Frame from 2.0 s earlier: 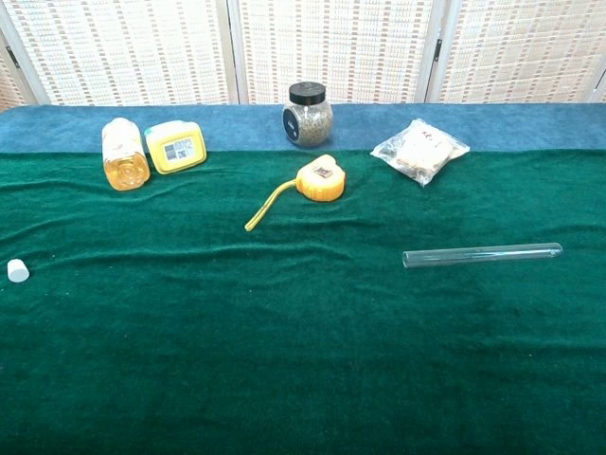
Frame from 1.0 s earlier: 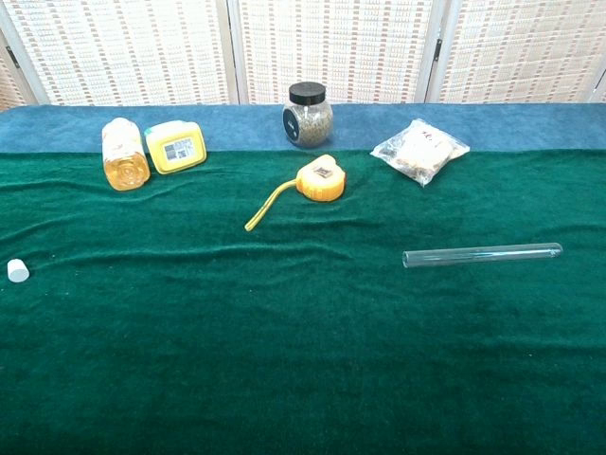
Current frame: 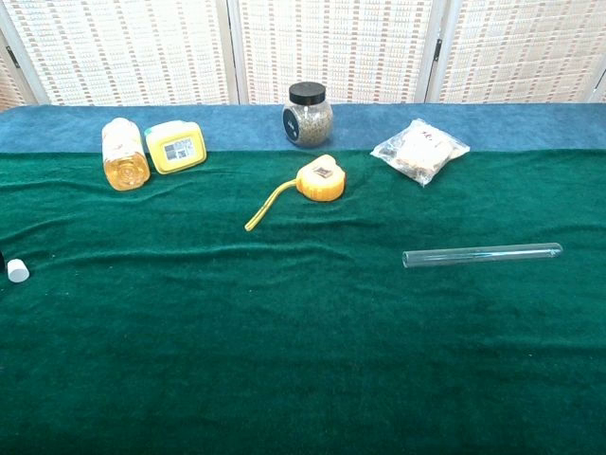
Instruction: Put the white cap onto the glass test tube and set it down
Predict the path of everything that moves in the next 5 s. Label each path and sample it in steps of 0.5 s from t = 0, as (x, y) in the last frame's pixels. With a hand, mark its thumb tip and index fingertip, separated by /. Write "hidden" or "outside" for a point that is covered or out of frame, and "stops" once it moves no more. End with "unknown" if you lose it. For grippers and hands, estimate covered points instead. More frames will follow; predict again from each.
white cap: (18, 271) (18, 271) (12, 268) (9, 262) (13, 255) (14, 253) stops
left robot hand: (0, 282)/(2, 268) (0, 286)/(14, 276) (0, 283)/(6, 275) outside (0, 260)/(5, 245) outside (0, 254)/(14, 229) (2, 255)/(16, 236) (5, 257)/(19, 242) (9, 257)/(18, 243) (12, 253)/(18, 240)

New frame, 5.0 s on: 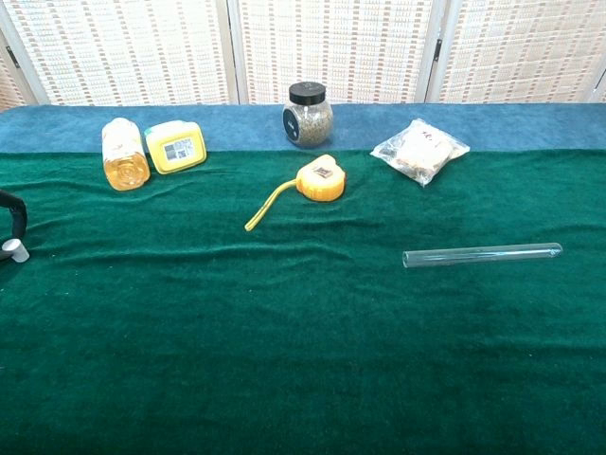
white cap: (16, 250) (28, 227) (21, 239) (22, 246) (25, 251) (23, 252) (20, 252) (33, 221) (74, 158) (120, 115) (148, 108)
glass test tube: (482, 255) (482, 255) (482, 255) (482, 255) (482, 255) (482, 256) (478, 255) (460, 242) (394, 218) (310, 199) (262, 190)
left robot hand: (12, 253)/(18, 240) (23, 229)/(27, 215) (14, 243)/(21, 227) (16, 250)/(22, 234) (19, 253)/(26, 238) (17, 255)/(23, 241) (15, 255)/(21, 240) (27, 224)/(32, 208) (64, 162)/(70, 146) (108, 119)/(115, 101) (134, 113)/(142, 93)
right robot hand: outside outside (523, 236)/(496, 219) (495, 260)/(473, 236) (493, 265)/(474, 244) (486, 269)/(472, 251) (481, 266)/(469, 250) (464, 253)/(453, 237) (400, 233)/(392, 217) (316, 217)/(312, 202) (267, 210)/(266, 195)

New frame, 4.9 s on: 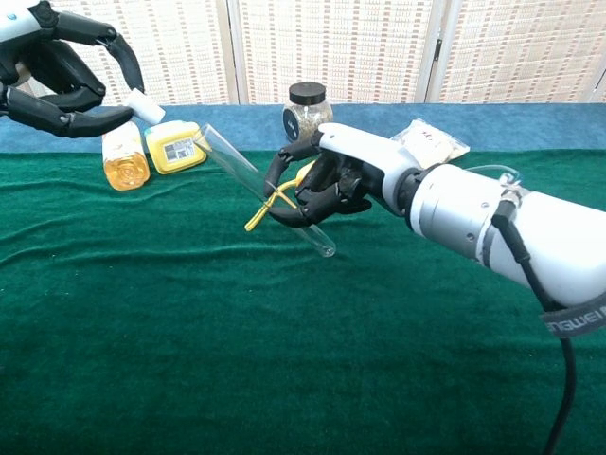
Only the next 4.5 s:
white cap: (145, 107) (158, 113) (163, 118) (168, 122) (170, 124) (181, 138) (236, 188) (314, 248) (351, 275) (377, 300)
glass test tube: (264, 191) (254, 189) (246, 192) (240, 190) (237, 189) (250, 192) (307, 213) (381, 241) (412, 249) (430, 253)
left robot hand: (132, 112)/(139, 92) (146, 118)/(152, 97) (150, 123)/(156, 102) (156, 126)/(163, 106) (161, 129)/(167, 111) (153, 143)/(175, 95) (123, 170)/(160, 93) (86, 193)/(122, 120) (55, 198)/(91, 127) (26, 202)/(62, 135)
right robot hand: (269, 210)/(268, 195) (259, 209)/(258, 193) (253, 212)/(251, 197) (245, 209)/(244, 194) (237, 205)/(239, 191) (251, 207)/(252, 194) (309, 226)/(306, 211) (386, 252)/(376, 236) (425, 233)/(402, 223) (448, 198)/(416, 192)

